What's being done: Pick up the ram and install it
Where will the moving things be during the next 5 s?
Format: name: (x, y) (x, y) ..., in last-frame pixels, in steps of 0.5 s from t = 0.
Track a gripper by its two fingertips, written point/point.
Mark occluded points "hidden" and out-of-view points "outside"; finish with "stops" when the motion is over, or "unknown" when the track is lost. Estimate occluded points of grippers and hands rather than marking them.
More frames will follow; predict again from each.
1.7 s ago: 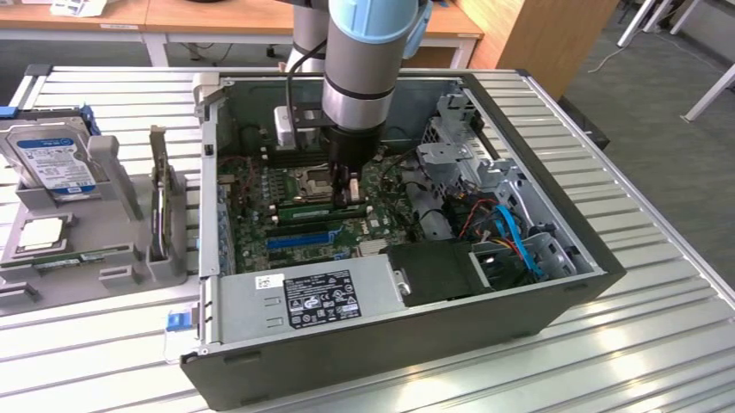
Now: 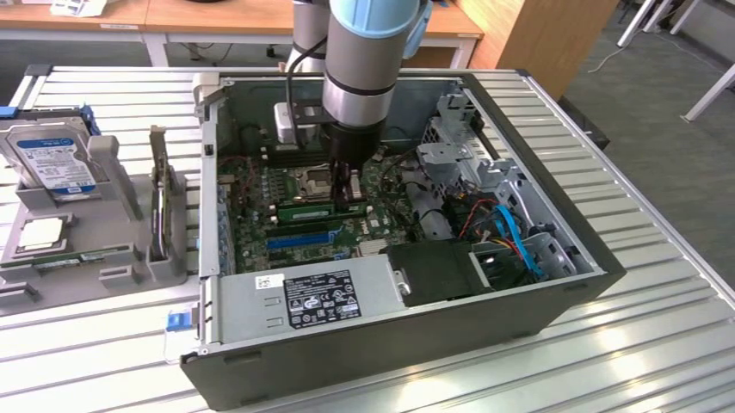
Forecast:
gripper: (337, 200)/(339, 211) (338, 195)/(340, 206) (339, 189)/(341, 200) (340, 181)/(343, 192) (341, 172)/(344, 184) (342, 163)/(345, 175) (343, 156)/(347, 168) (344, 151)/(347, 162) (345, 146)/(348, 158) stops

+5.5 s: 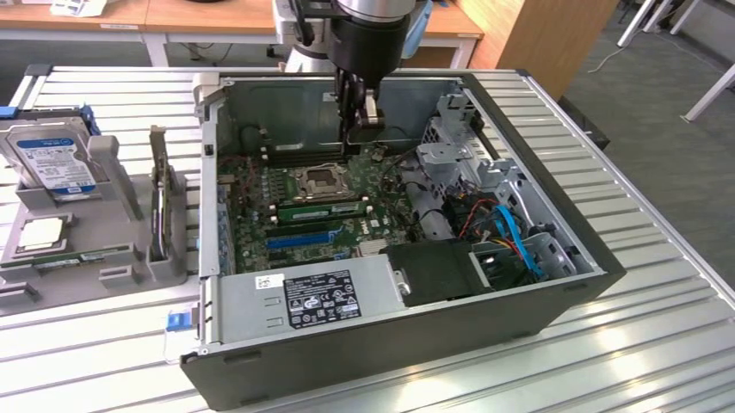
gripper: (346, 141)/(349, 153) (346, 142)/(349, 153) (347, 147)/(347, 148) (347, 147)/(347, 147) (347, 147)/(347, 147) (350, 147)/(350, 147) (353, 147)/(353, 147) (355, 147)/(355, 147) (355, 146)/(355, 147) stops

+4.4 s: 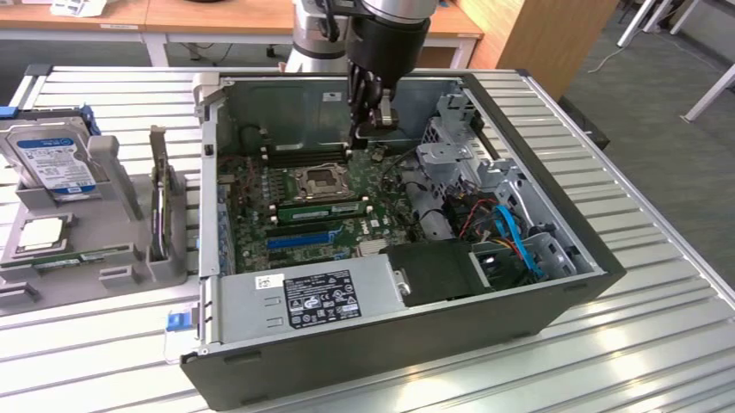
gripper: (355, 146)/(355, 147) (359, 146)/(359, 146) (366, 146)/(366, 146) (369, 146)/(370, 146) (369, 146)/(370, 146) (369, 148)/(369, 148) (368, 151)/(368, 151) (368, 153)/(368, 153) (368, 155)/(368, 155) stops

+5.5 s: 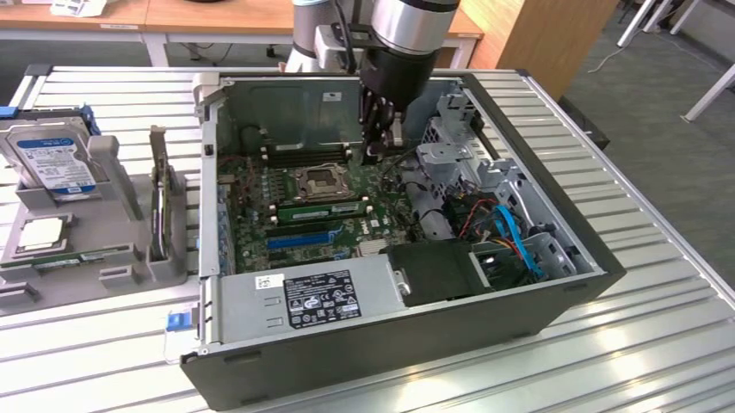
gripper: (366, 162)/(366, 162) (366, 164)/(366, 164) (365, 166)/(365, 166) (365, 168)/(365, 168) (365, 170)/(365, 170) (364, 174)/(364, 174) (363, 177)/(363, 177) (363, 180)/(363, 181) (362, 184)/(362, 184) stops

